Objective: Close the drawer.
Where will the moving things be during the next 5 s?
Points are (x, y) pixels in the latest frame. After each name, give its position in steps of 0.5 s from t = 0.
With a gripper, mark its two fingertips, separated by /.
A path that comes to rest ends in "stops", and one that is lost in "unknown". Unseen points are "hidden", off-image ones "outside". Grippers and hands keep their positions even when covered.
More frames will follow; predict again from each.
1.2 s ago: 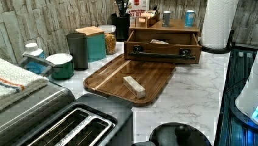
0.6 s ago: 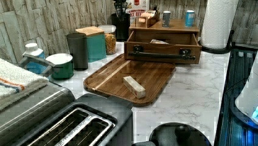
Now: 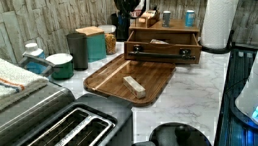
wooden drawer with black handle: (162, 48) (162, 48) (162, 48) (162, 48) (162, 47) (162, 45) (162, 43) (163, 41) (163, 39) stops
black robot gripper: (122, 29)/(121, 27) (136, 52)/(135, 49) (145, 61)/(144, 59) (153, 71)/(153, 68) (160, 69)/(160, 66) (163, 63)/(163, 61) (156, 59)/(156, 57) (153, 54)/(153, 52) (153, 48)/(153, 46) (153, 46)/(153, 44) (153, 46)/(153, 44)

